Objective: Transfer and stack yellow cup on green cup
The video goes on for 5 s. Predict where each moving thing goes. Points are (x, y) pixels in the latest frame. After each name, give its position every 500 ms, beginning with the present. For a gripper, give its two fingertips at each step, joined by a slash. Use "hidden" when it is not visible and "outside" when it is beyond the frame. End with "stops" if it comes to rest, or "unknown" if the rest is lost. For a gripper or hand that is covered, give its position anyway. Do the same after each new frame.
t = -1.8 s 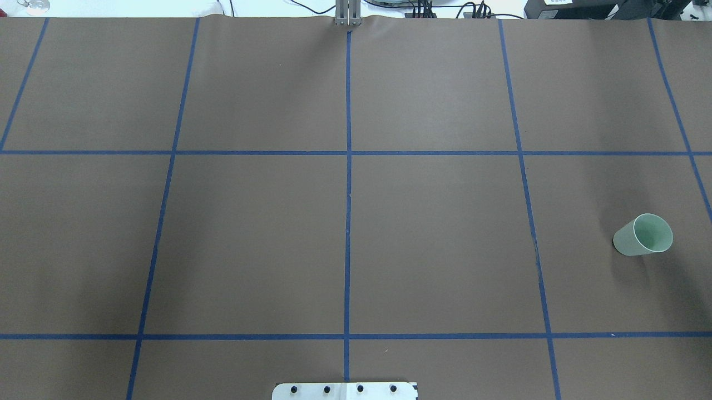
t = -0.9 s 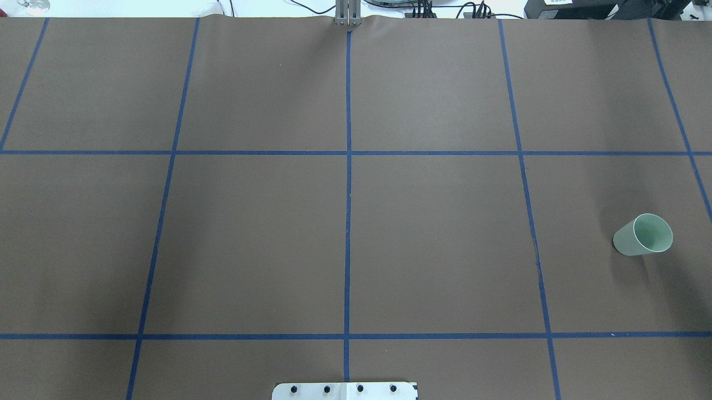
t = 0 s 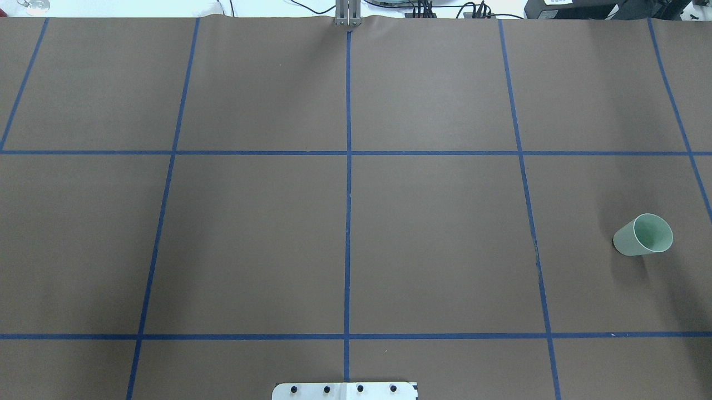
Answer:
right gripper: outside outside outside outside (706, 185)/(711, 193) (699, 187)/(711, 196) (698, 191)/(711, 200) (699, 194)/(711, 203) stops

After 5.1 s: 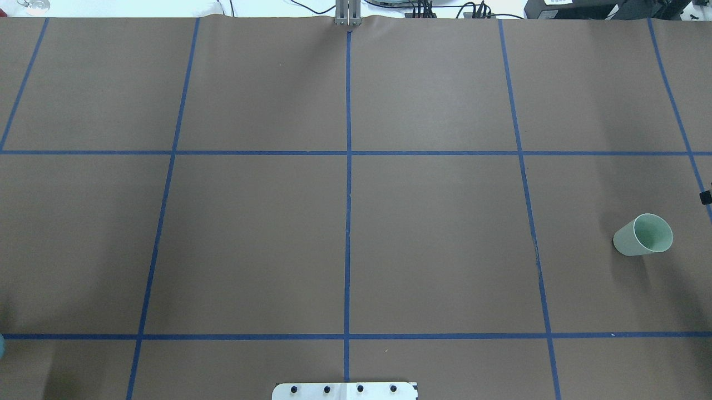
yellow cup: hidden hidden hidden hidden (98, 111) (158, 92) (206, 77) (298, 118) (336, 146) (362, 155) (362, 170)
left gripper: outside outside outside outside (88, 111)/(122, 117) (148, 91)/(182, 100) (197, 76)/(231, 90) (289, 117)/(320, 135) (329, 141)/(351, 165) (358, 149)/(375, 178) (362, 162)/(373, 195)
right gripper: (701, 199)/(711, 208) (698, 196)/(711, 205) (692, 192)/(711, 200) (684, 190)/(711, 198) (675, 187)/(711, 194) (664, 175)/(706, 178) (647, 160)/(689, 165) (621, 141)/(663, 145) (569, 133)/(612, 140) (498, 140)/(541, 151) (434, 152)/(479, 166)

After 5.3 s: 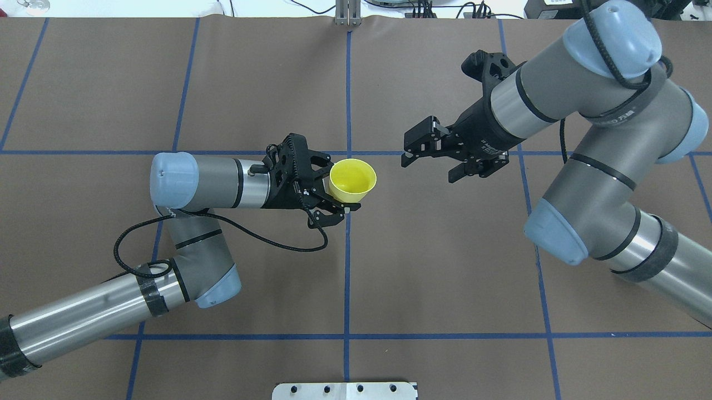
yellow cup: (349, 182) (352, 186) (355, 191) (360, 193) (366, 198) (373, 205) (374, 208) (375, 212) (378, 212) (399, 195) (445, 176)
left gripper: (352, 172)/(359, 207) (354, 176)/(362, 211) (357, 181)/(365, 216) (362, 184)/(370, 219) (368, 189)/(377, 224) (375, 196)/(384, 231) (376, 196)/(387, 236) (376, 196)/(390, 241) (375, 196)/(390, 246) (365, 197)/(379, 246) (353, 191)/(367, 238)
right gripper: (403, 161)/(449, 177) (385, 182)/(431, 196) (376, 191)/(423, 203) (374, 192)/(420, 203) (373, 195)/(417, 205) (373, 199)/(411, 209) (376, 202)/(405, 210) (380, 205)/(398, 209) (387, 206)/(395, 207) (413, 191)/(421, 193) (463, 174)/(471, 178)

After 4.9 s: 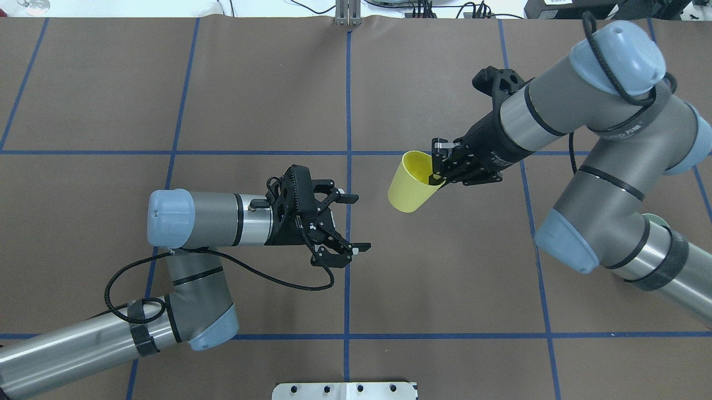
yellow cup: (414, 182) (532, 158) (618, 176) (662, 204) (671, 208) (672, 212) (671, 214) (668, 217) (658, 226) (652, 232) (652, 232)
left gripper: (358, 198)/(370, 246) (340, 173)/(359, 218) (326, 156)/(349, 198) (324, 153)/(347, 194) (323, 151)/(347, 192) (323, 150)/(347, 191) (323, 150)/(347, 191) (322, 148)/(348, 189) (321, 147)/(348, 187) (300, 139)/(328, 177) (238, 114)/(263, 144)
right gripper: (432, 180)/(439, 183) (553, 158)/(561, 163) (638, 180)/(646, 184) (682, 207)/(690, 211) (690, 210)/(698, 215) (691, 215)/(698, 219) (689, 216)/(697, 221) (687, 218)/(696, 223) (682, 218)/(699, 226) (672, 210)/(703, 224) (672, 192)/(704, 206)

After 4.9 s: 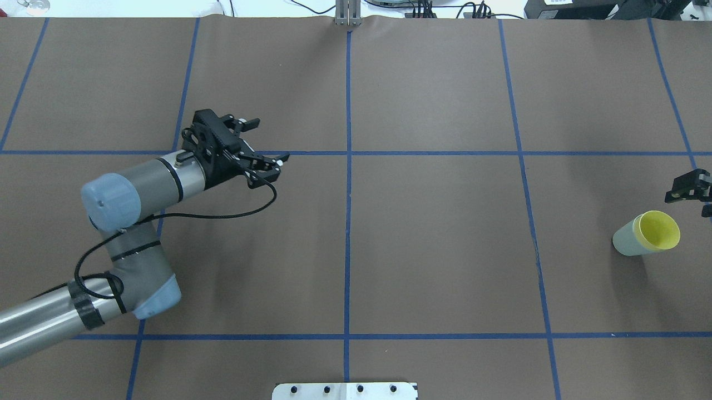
left gripper: (259, 121)/(289, 157) (178, 94)/(190, 108) (74, 63)/(78, 69) outside outside outside outside outside outside outside outside
right gripper: (666, 199)/(702, 213) (689, 173)/(709, 185) outside outside outside outside outside outside outside outside outside

